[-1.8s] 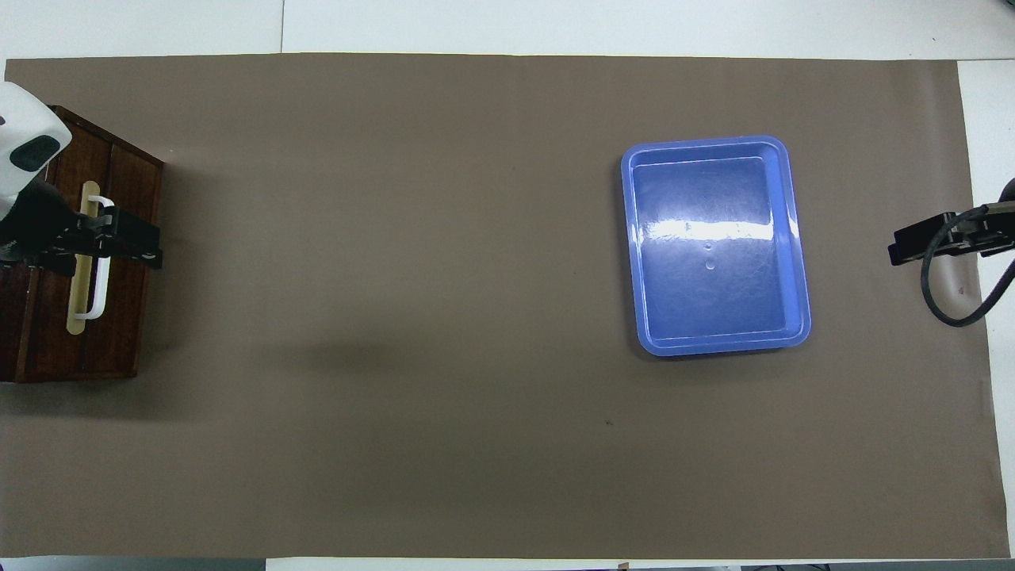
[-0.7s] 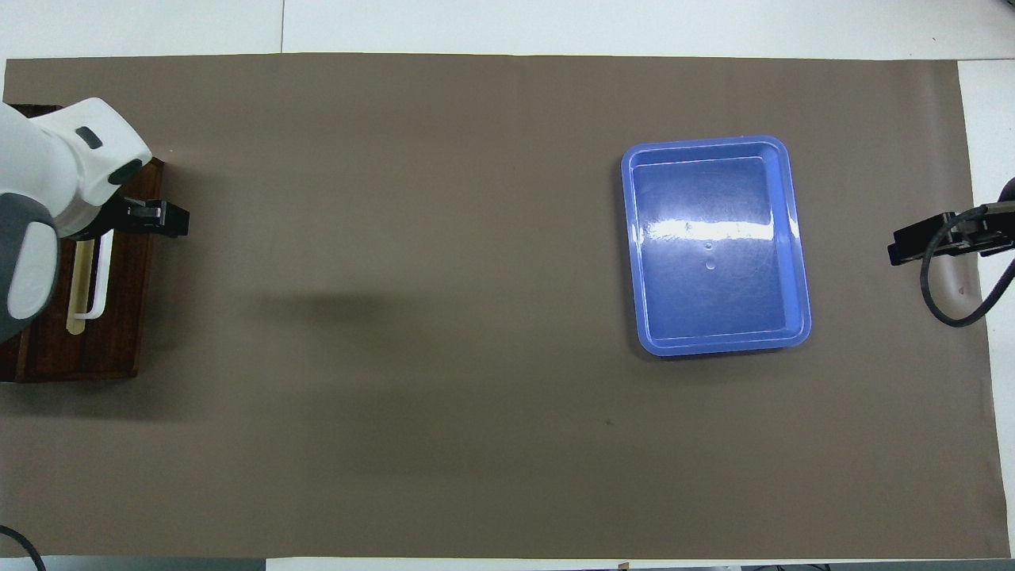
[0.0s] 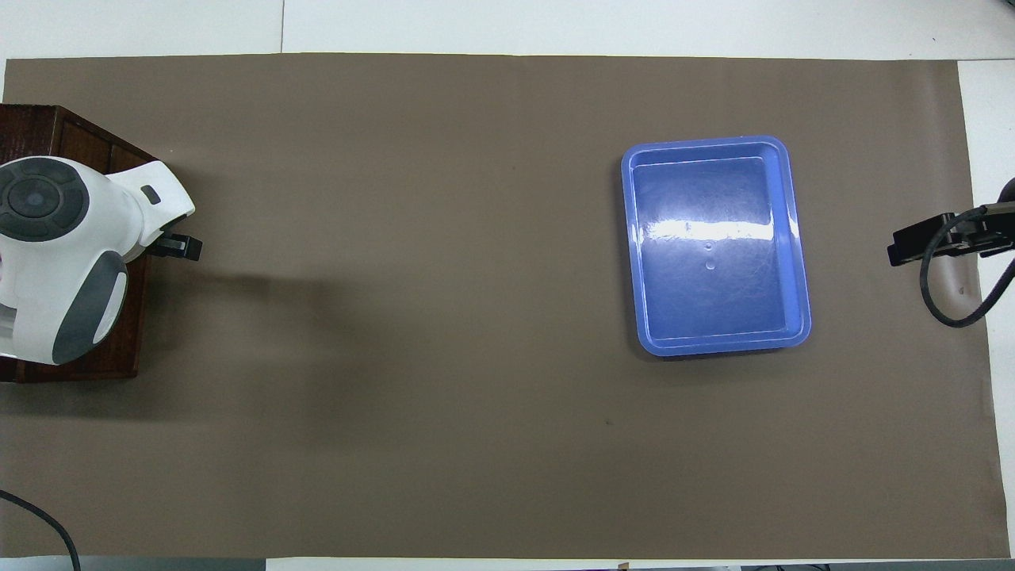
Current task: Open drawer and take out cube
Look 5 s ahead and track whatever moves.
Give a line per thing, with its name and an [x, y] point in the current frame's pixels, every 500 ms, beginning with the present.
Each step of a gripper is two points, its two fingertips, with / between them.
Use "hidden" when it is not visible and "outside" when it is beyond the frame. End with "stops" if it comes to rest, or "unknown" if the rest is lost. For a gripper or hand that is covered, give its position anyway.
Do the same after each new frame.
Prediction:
wooden drawer with white handle: [29, 254] [29, 254] [29, 254] [36, 254] [78, 254] [114, 254] stops
robot's left gripper: [178, 243]/[106, 229] [168, 242]/[96, 227] [164, 241]/[92, 225] [184, 240]/[113, 224] [256, 238]/[189, 226] [278, 242]/[211, 231] [277, 230]/[207, 223] [129, 173]/[43, 195] [118, 195]/[61, 244] [110, 211]/[66, 265] [116, 219]/[76, 269]
robot's right gripper: [982, 247]/[897, 255] [982, 246]/[898, 255] [978, 239]/[894, 247] [979, 236]/[895, 245] [969, 235]/[885, 245] stops

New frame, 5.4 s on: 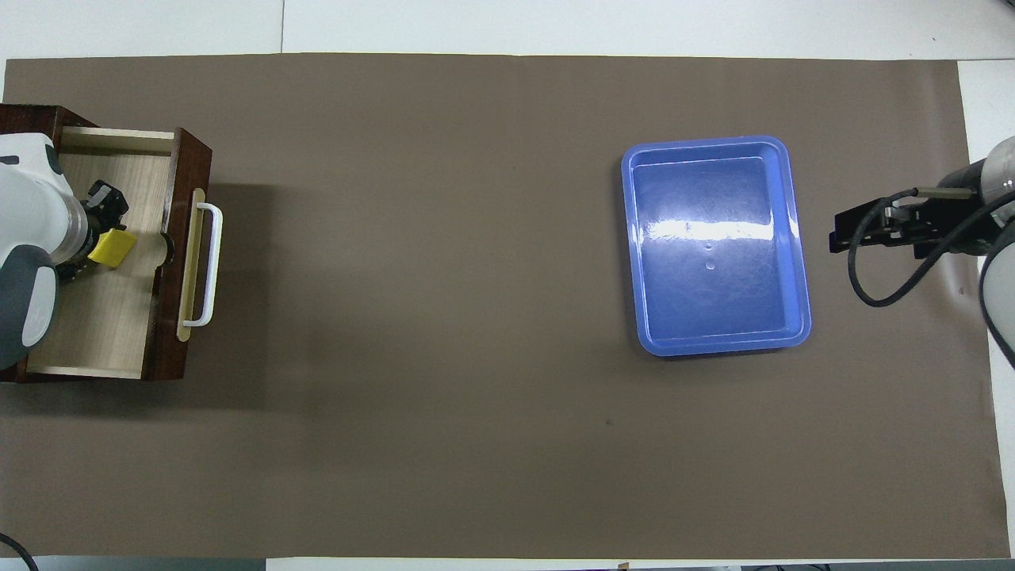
yellow cube: [109, 246] [100, 229] [87, 213] [141, 198] [327, 239] [410, 259] [449, 261] [462, 268] stops
robot's left gripper: [113, 220]/[89, 251] [135, 209]/[111, 240] [91, 184]/[66, 220] [146, 171]/[129, 214] [322, 212]/[321, 257] [417, 225]/[420, 267] [450, 233]/[453, 274] [463, 251]/[465, 291] stops
robot's right gripper: [915, 248]/[835, 242] [773, 281]/[710, 243] [637, 299]/[595, 244] [571, 324]/[542, 261] [552, 327]/[529, 265] [511, 319]/[495, 255] [495, 314]/[481, 249] [486, 307]/[473, 242] [482, 310]/[468, 245] [478, 313]/[464, 248] [476, 311]/[463, 251]

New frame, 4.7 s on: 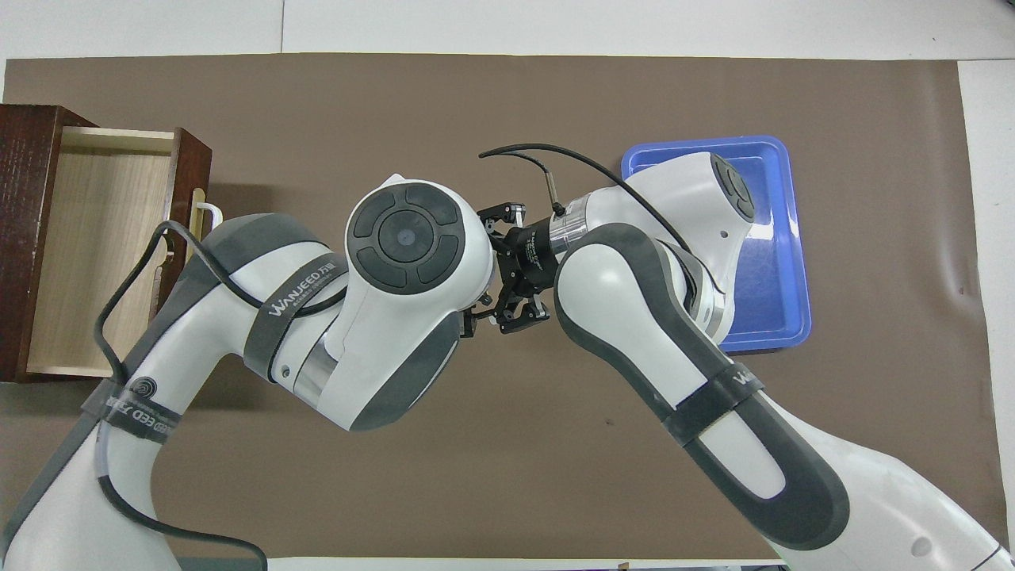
wooden drawer with white handle: [116, 254] [116, 254] [116, 254] [116, 254] [116, 254] [116, 254] [61, 254] [32, 254] stops
yellow cube: [468, 271] [466, 270] [465, 270] [463, 268] [466, 264] [572, 211] [653, 201] [670, 219] [685, 227] [701, 244] [706, 251]
robot's left gripper: [464, 254]/[466, 294] [463, 253]/[465, 293] [463, 253]/[466, 292] [459, 241]/[464, 298] [358, 199]/[365, 267] [241, 198]/[240, 261] [163, 188]/[159, 251] [115, 189]/[109, 252] [145, 198]/[128, 261] [150, 237]/[97, 296] [177, 283]/[98, 306]
robot's right gripper: [477, 313]/[463, 248] [473, 307]/[462, 256] [470, 298]/[463, 259] [470, 296]/[462, 257] [475, 289]/[467, 249] [569, 238]/[563, 198] [662, 225]/[657, 188] [670, 243]/[662, 209] [684, 246]/[675, 214] [703, 269]/[691, 237] [706, 275]/[697, 244]

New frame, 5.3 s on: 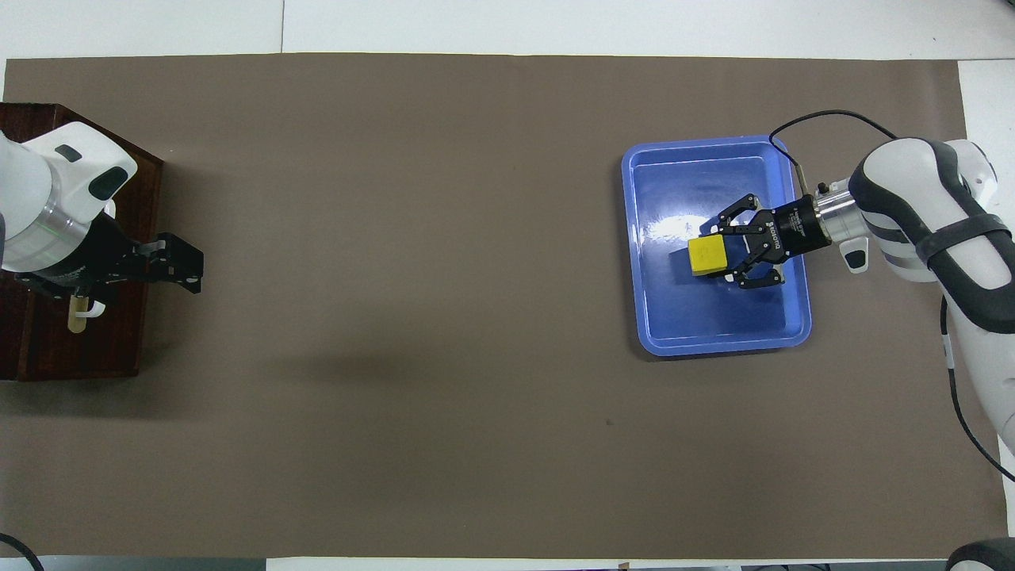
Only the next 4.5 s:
robot's left gripper: [192, 280]/[112, 291] [196, 286]/[115, 294] [186, 288]/[105, 297] [188, 296]/[106, 301] [176, 298]/[92, 303] stops
robot's right gripper: [707, 275]/[697, 244] [717, 285]/[702, 234] [722, 278]/[706, 225] [761, 262]/[741, 205] [809, 249]/[777, 186] [902, 248]/[837, 214] [949, 244]/[864, 250] [967, 243]/[882, 258] [961, 251]/[878, 265] [954, 251]/[873, 263]

